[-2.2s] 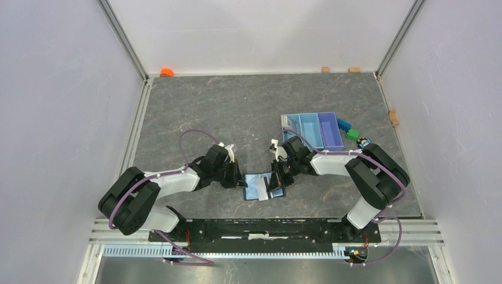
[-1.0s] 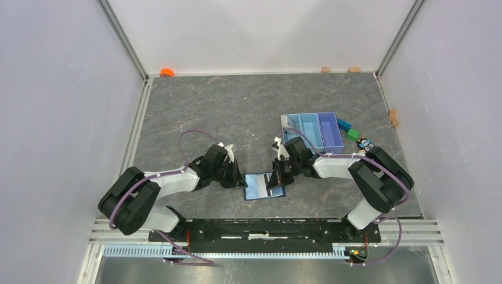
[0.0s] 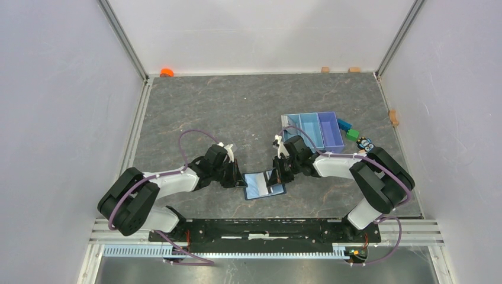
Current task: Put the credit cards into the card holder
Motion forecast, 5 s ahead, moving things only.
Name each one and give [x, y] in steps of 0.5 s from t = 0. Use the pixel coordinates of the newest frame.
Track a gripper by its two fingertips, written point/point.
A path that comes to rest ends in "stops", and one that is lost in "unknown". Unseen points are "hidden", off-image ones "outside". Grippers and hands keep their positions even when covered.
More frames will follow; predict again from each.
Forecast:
robot's left gripper: [247, 185]/[247, 185] [247, 185]/[247, 185] [246, 186]/[246, 186] [245, 186]/[245, 186] [245, 186]/[245, 186] [245, 186]/[245, 186] [244, 187]/[248, 186] [234, 184]/[246, 182] [232, 164]/[248, 162] [219, 143]/[238, 144] [215, 148]/[234, 149]
robot's right gripper: [269, 184]/[269, 184] [269, 183]/[269, 183] [267, 185]/[267, 185] [262, 186]/[262, 186] [262, 183]/[268, 182] [259, 185]/[266, 183] [251, 188]/[258, 186] [256, 175]/[272, 168] [276, 140]/[296, 132] [275, 122]/[293, 114] [274, 125]/[291, 120]

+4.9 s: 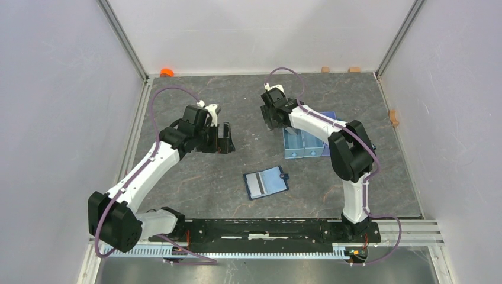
silver card with black stripe: hidden hidden hidden hidden hidden hidden [282, 127] [273, 165] [268, 183] [265, 182] [262, 183]
robot's left gripper: [215, 148]/[234, 149] [215, 149]/[234, 150] [215, 149]/[234, 150] [214, 149]/[233, 150] [214, 149]/[233, 150] [214, 149]/[233, 150] [227, 147]/[242, 153] [252, 160]/[262, 175] [261, 174]/[264, 182] [264, 182]/[264, 182] [260, 186]/[260, 186]
robot's right gripper: [275, 125]/[292, 120] [273, 125]/[288, 121] [268, 127]/[281, 123] [270, 125]/[278, 122] [274, 122]/[276, 122] [280, 119]/[280, 119] [286, 110]/[286, 110] [271, 161]/[271, 161] [267, 175]/[267, 175] [269, 174]/[275, 161] [287, 172]/[300, 165]

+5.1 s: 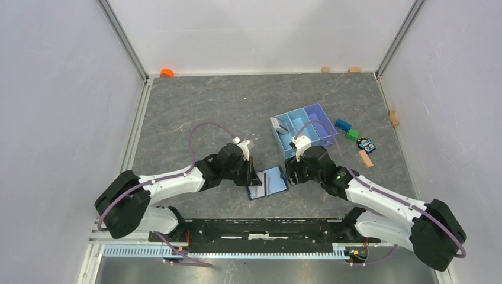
robot's right gripper: [285, 174]/[297, 167] [279, 173]/[289, 168] [280, 175]/[285, 172] [286, 173]/[286, 173] [288, 173]/[288, 173] stops

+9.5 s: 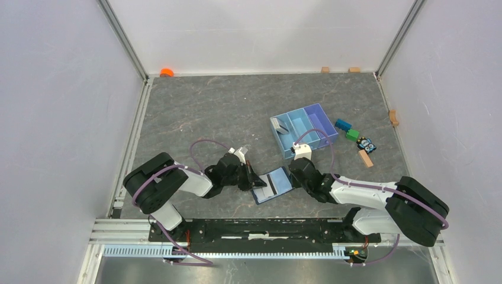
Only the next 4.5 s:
silver card with black stripe: [267, 186] [267, 185] [267, 185] [267, 185] [272, 185] [272, 184] [272, 184] [273, 184] [276, 184] [278, 183]
robot's left gripper: [266, 184]/[266, 184] [265, 184]/[265, 184] [264, 184]/[264, 184] [266, 184]/[266, 184] [270, 184]/[270, 184] [268, 184]/[270, 183] [259, 184]/[265, 183] [266, 185]/[272, 184] [270, 186]/[276, 185] [274, 187]/[280, 186]

